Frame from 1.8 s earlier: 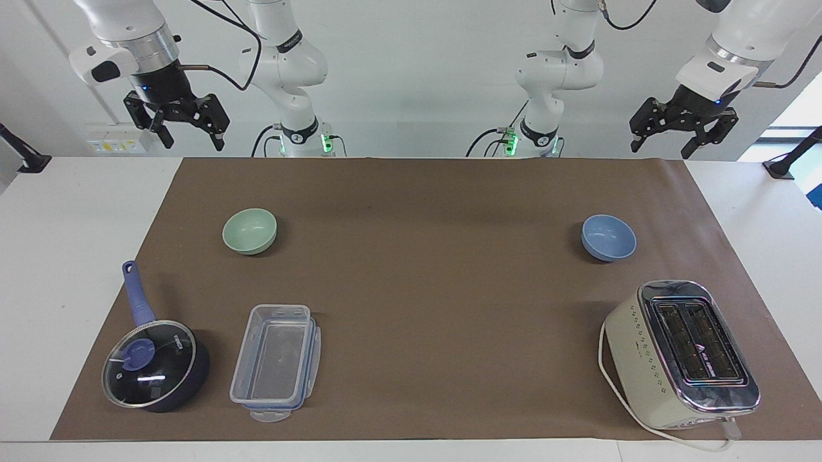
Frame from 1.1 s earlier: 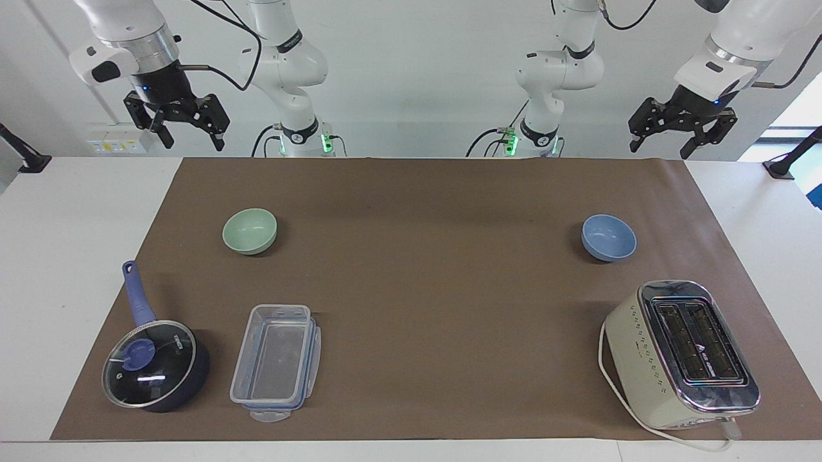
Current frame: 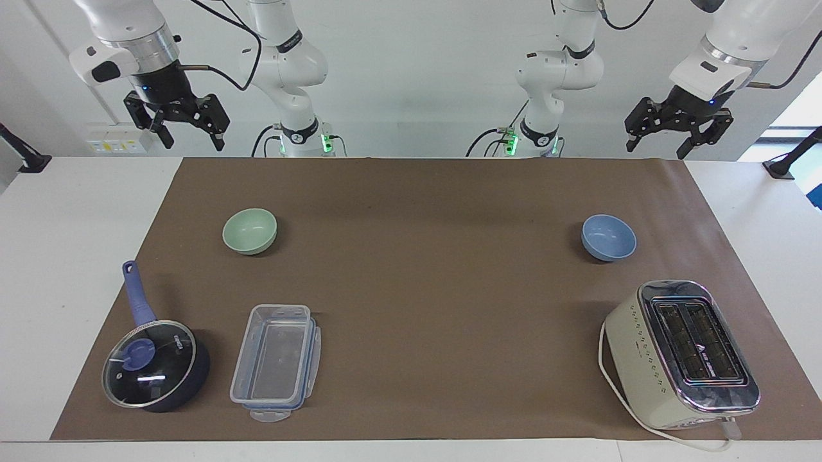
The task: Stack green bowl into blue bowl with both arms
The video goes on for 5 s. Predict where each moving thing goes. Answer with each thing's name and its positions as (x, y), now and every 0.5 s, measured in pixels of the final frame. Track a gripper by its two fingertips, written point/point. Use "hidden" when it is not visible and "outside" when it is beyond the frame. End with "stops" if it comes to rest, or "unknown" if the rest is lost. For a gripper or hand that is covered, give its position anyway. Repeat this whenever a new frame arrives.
robot's left gripper: (634, 148)/(680, 155) (634, 148)/(680, 155) (634, 148)/(681, 155) (634, 148)/(681, 155) (634, 148)/(681, 155) (634, 148)/(681, 155) (634, 148)/(681, 155) (637, 149)/(684, 155) (660, 161)/(706, 169) (661, 180)/(704, 189) (660, 192)/(694, 202)
robot's right gripper: (172, 145)/(219, 147) (172, 145)/(219, 147) (172, 145)/(219, 147) (172, 145)/(219, 147) (172, 145)/(219, 147) (172, 145)/(219, 148) (173, 145)/(221, 147) (174, 148)/(222, 150) (167, 174)/(213, 173) (189, 211)/(229, 210) (208, 227)/(245, 227)

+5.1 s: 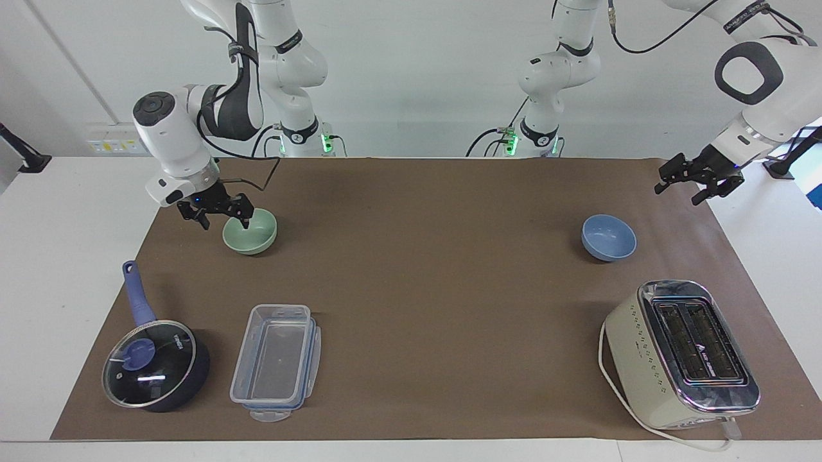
green bowl: (249, 231) (249, 231) (249, 231) (253, 235) (253, 233) (250, 220) (255, 205) (293, 202) (324, 206) (339, 209) (363, 213)
blue bowl: (609, 237) (609, 237) (609, 237) (610, 237) (600, 226) (573, 217) (504, 214) (441, 222) (423, 229) stops
robot's left gripper: (656, 195)/(689, 204) (633, 219)/(659, 225) (625, 237)/(648, 241) (630, 244)/(633, 245) (628, 235)/(630, 236) (578, 223)/(579, 223) (497, 217)/(498, 217) (449, 231)/(451, 231) (444, 235)/(446, 235) (437, 229)/(460, 230) (485, 221)/(520, 224)
robot's right gripper: (210, 228)/(246, 227) (209, 234)/(244, 232) (214, 243)/(245, 242) (230, 245)/(234, 245) (230, 241)/(232, 241) (222, 220)/(224, 220) (224, 204)/(226, 204) (271, 209)/(273, 209) (306, 218)/(308, 217) (313, 218)/(315, 218) (327, 218)/(329, 218)

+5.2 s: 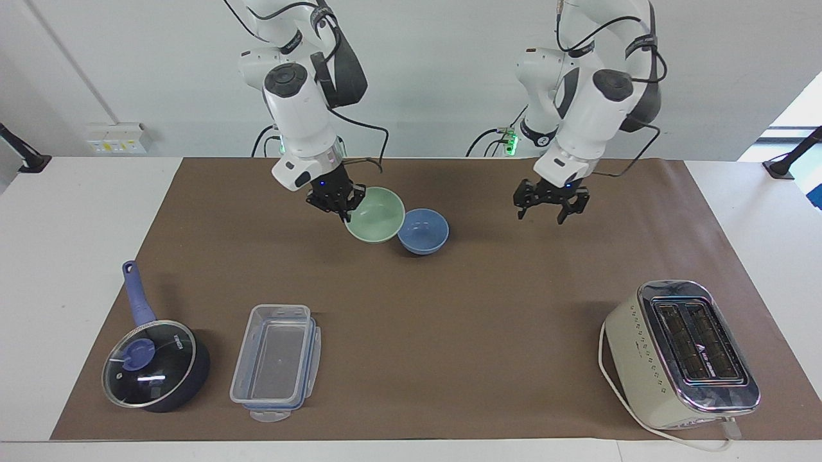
green bowl: (374, 214) (392, 213) (419, 218) (425, 221) (424, 222) stops
robot's left gripper: (519, 218)/(556, 222) (606, 187)/(650, 193) (638, 183)/(687, 189) (649, 184)/(697, 190) (644, 180)/(691, 186) (639, 173)/(685, 179) stops
robot's right gripper: (343, 220)/(344, 220) (378, 214)/(380, 214) (396, 227)/(397, 226) (399, 226)/(401, 226) (398, 227)/(399, 227) (398, 230)/(400, 230) (392, 232)/(407, 229) (375, 230)/(410, 226) (333, 226)/(372, 226) (289, 203)/(330, 207) (264, 175)/(307, 180)

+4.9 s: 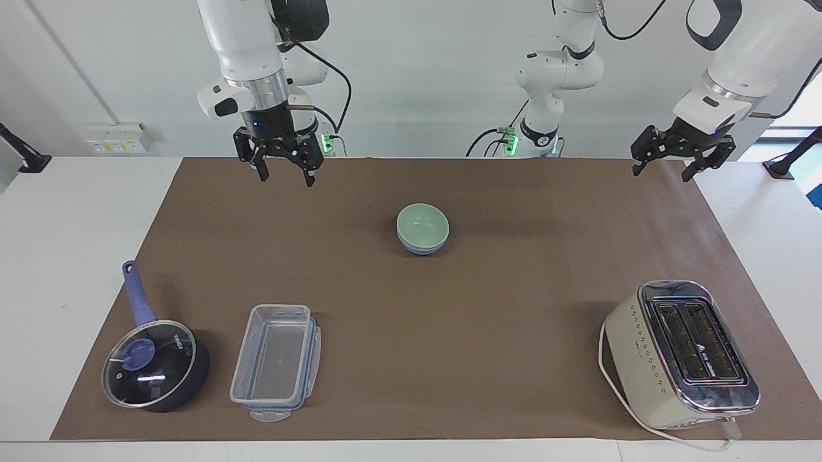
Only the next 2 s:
robot's right gripper: (268, 180)/(310, 185) (222, 146)/(264, 155) (169, 130)/(211, 138) (197, 140)/(240, 146) (197, 140)/(240, 146)

